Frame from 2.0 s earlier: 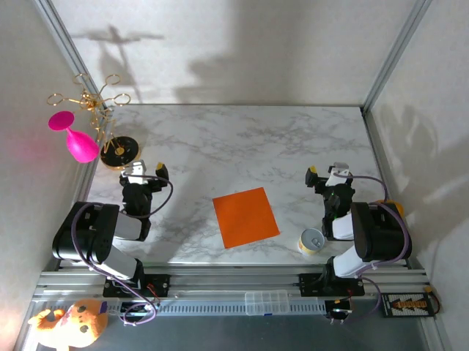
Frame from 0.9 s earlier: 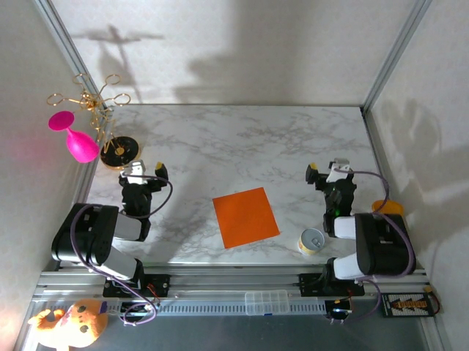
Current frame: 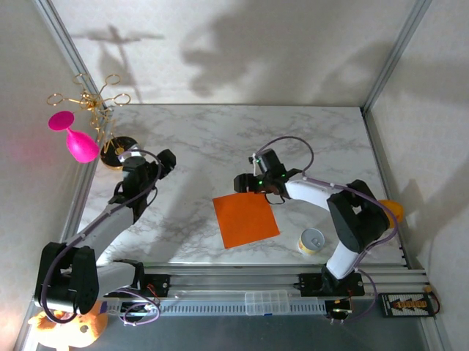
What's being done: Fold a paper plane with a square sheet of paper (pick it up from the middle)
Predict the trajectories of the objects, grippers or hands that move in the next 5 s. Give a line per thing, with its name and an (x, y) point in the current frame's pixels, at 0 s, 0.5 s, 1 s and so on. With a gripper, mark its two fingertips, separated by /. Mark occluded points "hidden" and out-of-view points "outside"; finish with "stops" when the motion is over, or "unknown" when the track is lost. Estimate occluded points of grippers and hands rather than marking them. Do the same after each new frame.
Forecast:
orange square paper sheet: (245, 217) (245, 216) (238, 195) (237, 192) (237, 192) (239, 192) (238, 190) (242, 182) (234, 186) stops
robot's left gripper: (149, 166)/(168, 153) (161, 166)/(180, 154) (173, 170)/(192, 158) (206, 177)/(230, 174) (229, 187)/(250, 189) (230, 187)/(249, 189) (236, 186)/(243, 186) (238, 175)/(242, 173) (227, 182)/(231, 180) (224, 184)/(228, 183) (224, 185)/(228, 184)
robot's right gripper: (237, 185)/(253, 186) (232, 194)/(248, 195) (233, 171)/(249, 177) (253, 145)/(271, 156) (281, 156)/(300, 168) (282, 156)/(301, 168) (282, 156)/(301, 168) (274, 155)/(290, 166) (264, 164)/(277, 171) (241, 182)/(244, 182) (239, 189)/(241, 189)

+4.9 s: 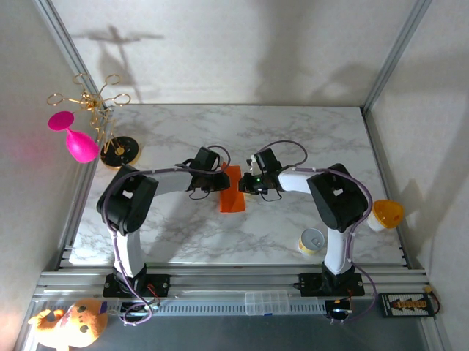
robot's left gripper: (224, 185)/(228, 184) (215, 188)/(226, 184) (217, 189)/(226, 187) (216, 190)/(223, 188) (216, 190)/(224, 188) (217, 190)/(225, 188) (216, 190)/(225, 188) (216, 190)/(225, 188) (211, 180)/(220, 178) (230, 181)/(232, 180) (224, 187)/(226, 186)
robot's right gripper: (239, 189)/(240, 189) (239, 189)/(241, 190) (237, 187)/(241, 189) (245, 178)/(252, 182) (246, 181)/(252, 185) (241, 185)/(246, 187) (237, 185)/(239, 187) stops

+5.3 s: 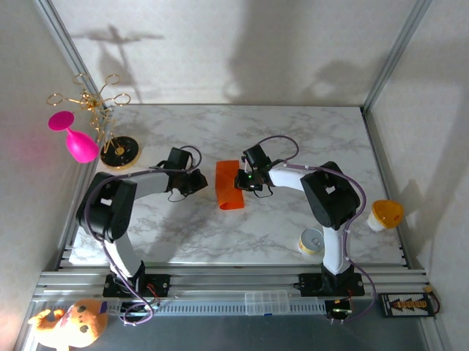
robot's left gripper: (204, 186)/(206, 185) (224, 180)/(226, 179) (215, 178)/(216, 177) (221, 169)/(223, 169) (210, 165)/(212, 164) (212, 160)/(213, 159) (217, 163)/(218, 162) (215, 157)/(216, 156) (221, 170)/(221, 170) stops
robot's right gripper: (238, 188)/(240, 188) (238, 188)/(240, 188) (238, 186)/(239, 186) (238, 186)/(240, 186) (238, 186)/(240, 186) (240, 185)/(242, 184) (240, 185)/(242, 184) (240, 185)/(242, 184) (240, 183)/(241, 183) (234, 179)/(236, 179) (223, 190)/(223, 190)

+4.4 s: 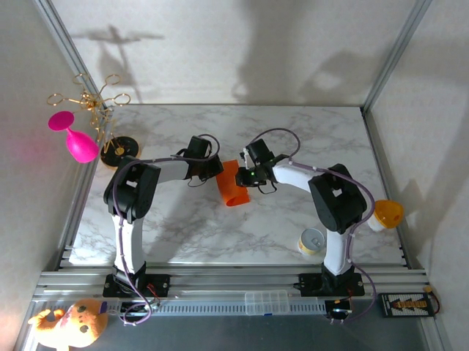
robot's left gripper: (221, 170)/(221, 170) (221, 170)/(221, 170) (221, 170)/(221, 170) (221, 169)/(221, 169) (221, 170)/(221, 170) (222, 169)/(222, 169) (222, 174)/(225, 172) (226, 187)/(227, 187) (225, 191)/(227, 190) (227, 197)/(228, 197) (218, 209)/(220, 208)
robot's right gripper: (238, 183)/(241, 183) (223, 188)/(223, 188) (219, 192)/(219, 192) (219, 195)/(219, 195) (223, 207)/(223, 207) (231, 186)/(232, 186) (234, 186)/(234, 186) stops

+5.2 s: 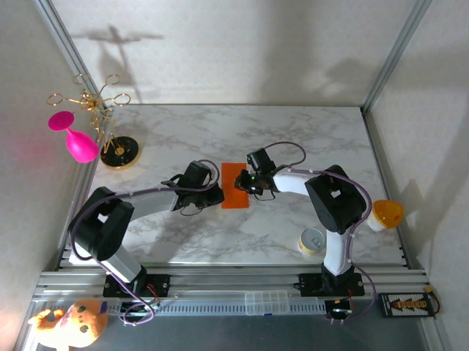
robot's left gripper: (221, 198)/(223, 198) (228, 181)/(229, 181) (225, 183)/(226, 182) (225, 182)/(226, 182) (225, 182)/(226, 182) (227, 179)/(230, 177) (227, 177)/(228, 176) (228, 177)/(229, 177) (228, 177)/(229, 177) (227, 176)/(229, 174) (224, 173)/(225, 173)
robot's right gripper: (236, 186)/(238, 187) (247, 183)/(254, 187) (249, 196)/(256, 201) (244, 197)/(250, 202) (245, 198)/(248, 200) (249, 199)/(249, 199) (249, 199)/(249, 199) (234, 190)/(234, 190) stops

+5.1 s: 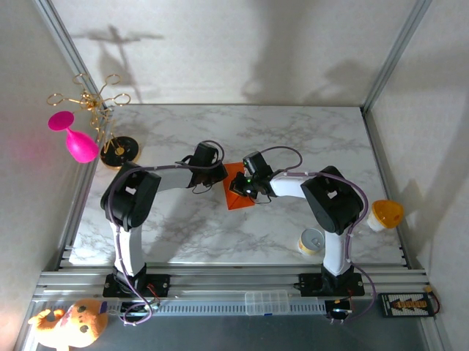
robot's left gripper: (224, 175)/(225, 174) (223, 176)/(225, 175) (223, 176)/(225, 175) (223, 176)/(225, 175) (224, 176)/(225, 176) (224, 176)/(225, 176) (221, 174)/(223, 173) (211, 163)/(212, 161) (214, 176)/(215, 175) (225, 186)/(225, 186) (224, 188)/(224, 188)

